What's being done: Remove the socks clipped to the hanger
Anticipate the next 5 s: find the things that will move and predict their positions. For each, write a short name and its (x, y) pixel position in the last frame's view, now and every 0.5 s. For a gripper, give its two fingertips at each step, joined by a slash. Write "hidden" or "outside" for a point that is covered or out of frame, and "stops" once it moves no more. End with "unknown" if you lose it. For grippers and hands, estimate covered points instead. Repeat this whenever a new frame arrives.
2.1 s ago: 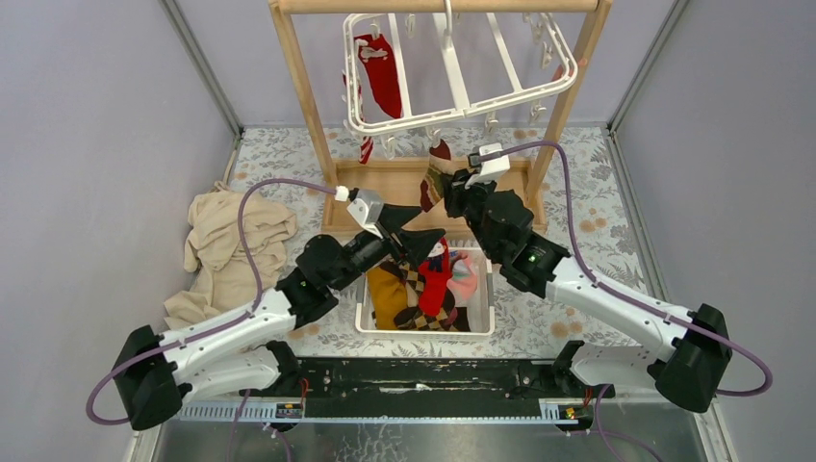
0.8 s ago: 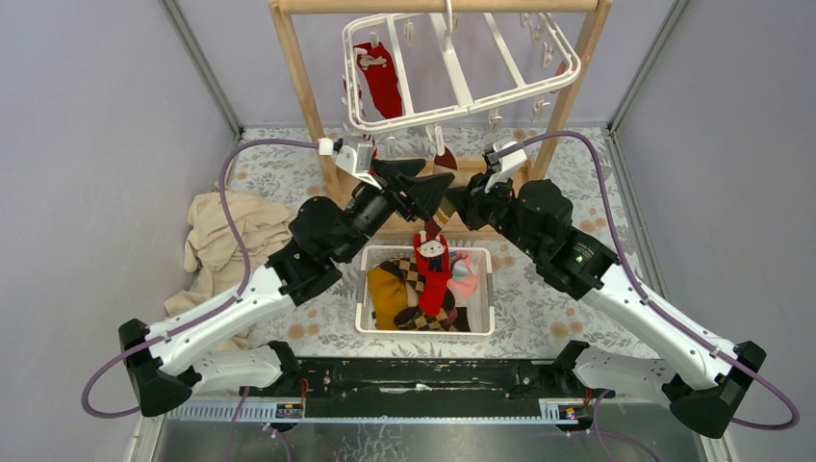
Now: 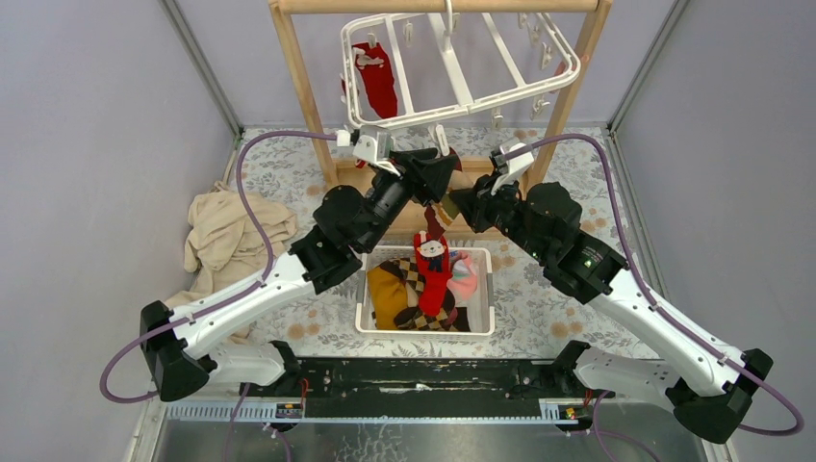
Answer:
tan, olive and maroon sock: (445, 194) (445, 195) (445, 196) (445, 204) (447, 239) (451, 269) (455, 281) stops
robot's left gripper: (435, 147)/(454, 152) (430, 131)/(449, 135) (430, 127)/(448, 131) (437, 128)/(445, 130) (433, 131)/(442, 133) (430, 156)/(448, 161) (398, 180)/(417, 186) (371, 217)/(390, 219) (370, 227)/(388, 228) stops
robot's right gripper: (452, 192)/(454, 191) (452, 193)/(455, 192) (451, 195)/(453, 194) (450, 204)/(452, 203) (453, 245)/(455, 244) (454, 289)/(466, 283) (449, 242)/(469, 232) (433, 205)/(452, 196) (426, 178)/(446, 167) (420, 136)/(445, 127) (417, 109)/(424, 107)

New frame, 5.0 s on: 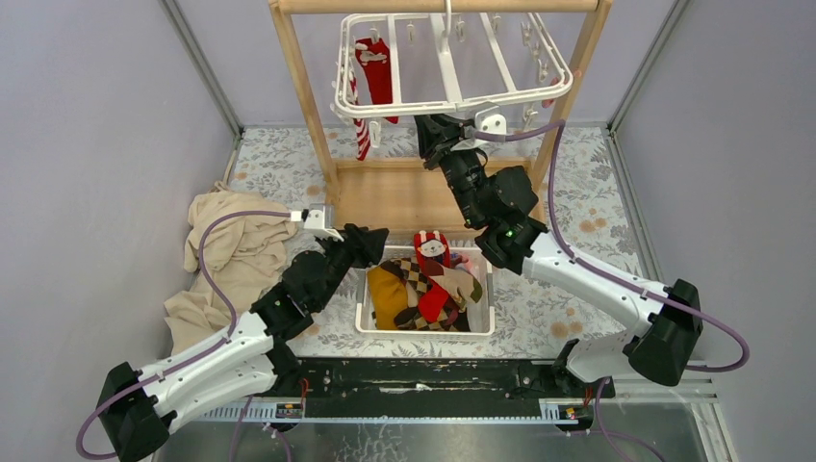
white clip hanger: (451, 63) (469, 59) (447, 56) (448, 61) (451, 68) (445, 71) (454, 70) (451, 70) stops
red and white striped sock: (360, 119) (367, 130) (365, 155) (446, 180) (452, 185) (398, 173) (375, 146) (371, 160) (383, 164) (399, 177) (403, 182)
red sock: (377, 78) (386, 93) (337, 116) (353, 165) (375, 185) (356, 141) (359, 118) (346, 110) (366, 123) (352, 128) (355, 137)
robot's left gripper: (368, 227)/(386, 228) (367, 228)/(386, 229) (368, 228)/(387, 229) (368, 229)/(387, 229) (368, 229)/(387, 229) (369, 229)/(388, 230) (368, 211)/(401, 214) (350, 164)/(385, 163) (386, 164)/(392, 165) (402, 177)/(409, 179) (408, 180)/(416, 181)
robot's right gripper: (416, 109)/(424, 107) (456, 95)/(463, 94) (488, 82)/(494, 82) (521, 74)/(524, 75) (524, 72)/(534, 78) (515, 128)/(529, 135) (505, 152)/(518, 158) (505, 160)/(517, 165) (494, 181)/(501, 184) (444, 222)/(453, 217) (427, 246)/(441, 236)

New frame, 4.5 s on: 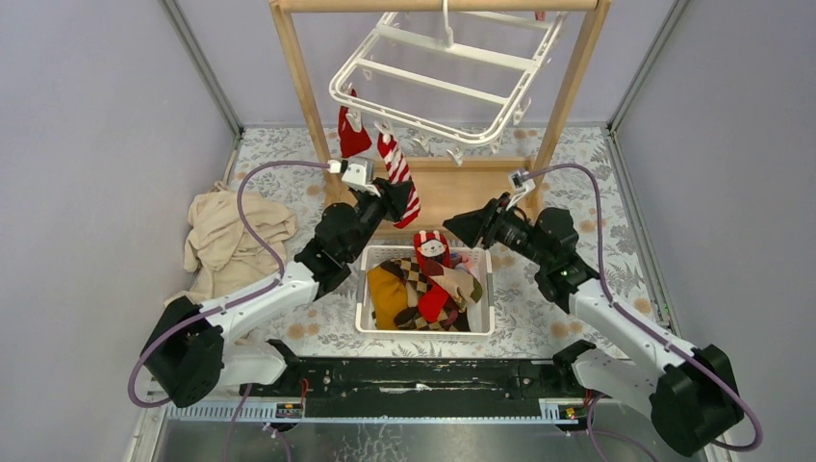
red and white striped sock: (399, 177) (403, 182) (407, 187) (411, 190) (415, 192) (418, 194) (420, 195) (412, 195) stops
red sock: (352, 128) (355, 137) (357, 146) (360, 151) (364, 151) (367, 151) (367, 156) (363, 160) (364, 150) stops
robot's left gripper: (401, 177)/(409, 179) (408, 180)/(416, 181) (410, 184)/(418, 185) (415, 188)/(424, 189) (408, 187)/(424, 189) (394, 183)/(413, 186) (394, 179)/(413, 182) (376, 221)/(395, 226) (387, 235)/(405, 243) (397, 236)/(412, 243) (407, 234)/(414, 237)
robot's right gripper: (444, 222)/(454, 217) (427, 246)/(441, 236) (416, 237)/(443, 222) (393, 230)/(419, 211) (404, 221)/(409, 217) (411, 213)/(413, 212) (418, 211)/(419, 210) (406, 222)/(408, 221) stops

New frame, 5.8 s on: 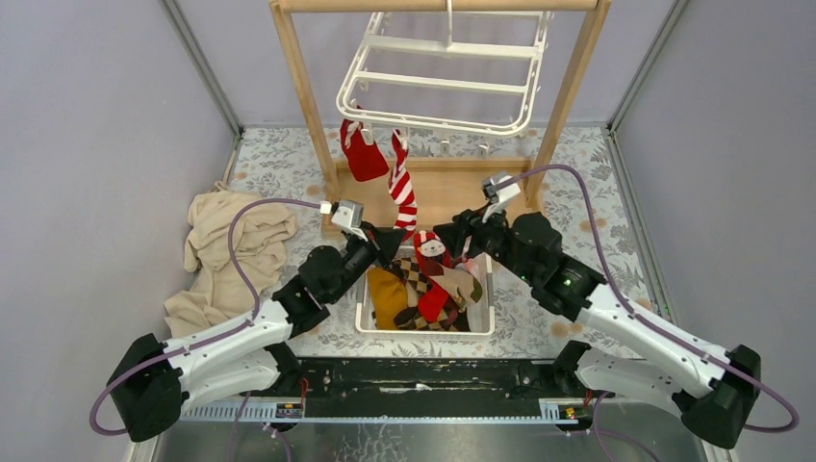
red and white striped sock: (402, 185) (399, 185) (399, 185) (397, 186) (394, 188) (390, 188) (389, 188) (389, 188) (395, 196) (403, 231) (409, 239)
red sock: (362, 149) (359, 148) (361, 148) (356, 147) (360, 144) (359, 147) (360, 144) (361, 147) (363, 152) (363, 147) (371, 164)
robot's left gripper: (405, 229)/(405, 229) (396, 227)/(396, 227) (393, 224)/(393, 224) (385, 221)/(385, 221) (380, 222)/(380, 222) (377, 225)/(377, 225) (376, 224)/(376, 224) (376, 224)/(376, 224) (377, 225)/(377, 225) stops
robot's right gripper: (435, 226)/(453, 217) (439, 229)/(457, 218) (392, 206)/(421, 188) (378, 143)/(416, 129) (364, 147)/(398, 134) (377, 147)/(409, 136) (385, 142)/(412, 133) (385, 133)/(412, 126) (395, 128)/(414, 124) (399, 133)/(408, 131) (415, 161)/(451, 153)

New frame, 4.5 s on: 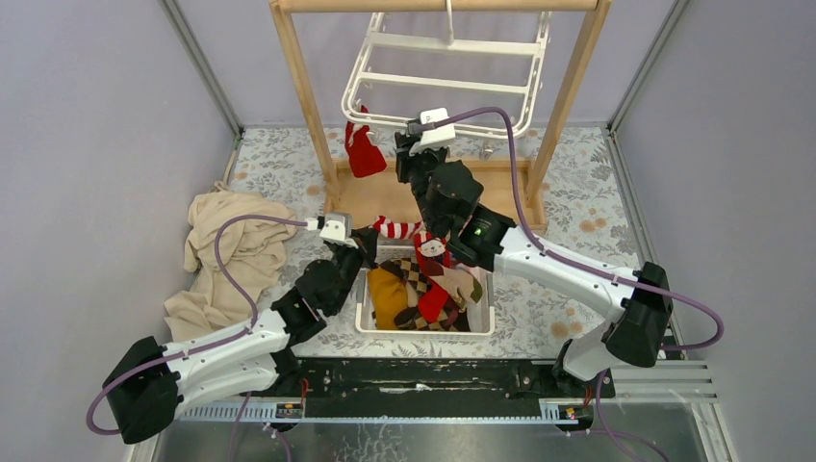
tan, olive and maroon sock: (455, 282) (455, 282) (457, 283) (456, 286) (454, 292) (453, 298) (451, 304) (450, 302) (449, 301) hidden hidden
red and white striped sock: (403, 231) (409, 239) (416, 252) (420, 264) (415, 276) (408, 288) (401, 298) (397, 295) (395, 291) (399, 290) (409, 294)
red sock: (363, 147) (371, 164) (389, 185) (416, 180) (418, 174) (401, 182) (387, 188) (382, 182) (365, 170) (373, 167) (359, 158)
robot's left gripper: (377, 225)/(377, 225) (382, 227)/(382, 227) (402, 245)/(403, 246) (380, 281)/(409, 285) (373, 278)/(402, 283) (363, 280)/(392, 286) (357, 281)/(385, 288) stops
robot's right gripper: (399, 133)/(408, 131) (414, 160)/(450, 152) (456, 208)/(490, 200) (450, 253)/(479, 241) (432, 292)/(456, 279) (424, 303)/(447, 291) (409, 296)/(432, 280) (391, 301)/(413, 286) (402, 285)/(425, 269) (394, 291)/(415, 279) (414, 298)/(438, 286)

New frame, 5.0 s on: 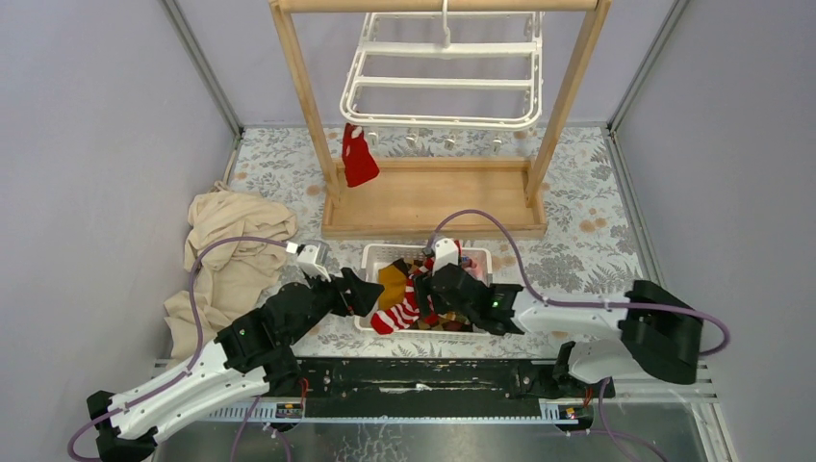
tan, olive and maroon sock: hidden (459, 295) (457, 296) (451, 301) (449, 304) stops
red sock: (358, 157) (370, 161) (367, 161) (368, 162) (356, 157) (369, 163) (360, 158) (368, 160) (377, 163) (388, 173) (383, 180)
robot's left gripper: (355, 282)/(383, 287) (355, 281)/(383, 286) (354, 282)/(382, 286) (347, 275)/(376, 278) (347, 275)/(376, 276) (331, 276)/(360, 272) (329, 274)/(357, 269) (329, 274)/(357, 269) (334, 257)/(366, 254) (344, 236)/(378, 233) (349, 199)/(386, 196)
robot's right gripper: (415, 298)/(440, 286) (413, 326)/(431, 308) (396, 321)/(416, 303) (407, 307)/(431, 287) (390, 281)/(417, 262) (353, 223)/(380, 208) (340, 195)/(370, 185) (362, 167)/(373, 165) (385, 189)/(385, 189) (405, 201)/(405, 201) (378, 226)/(378, 226)

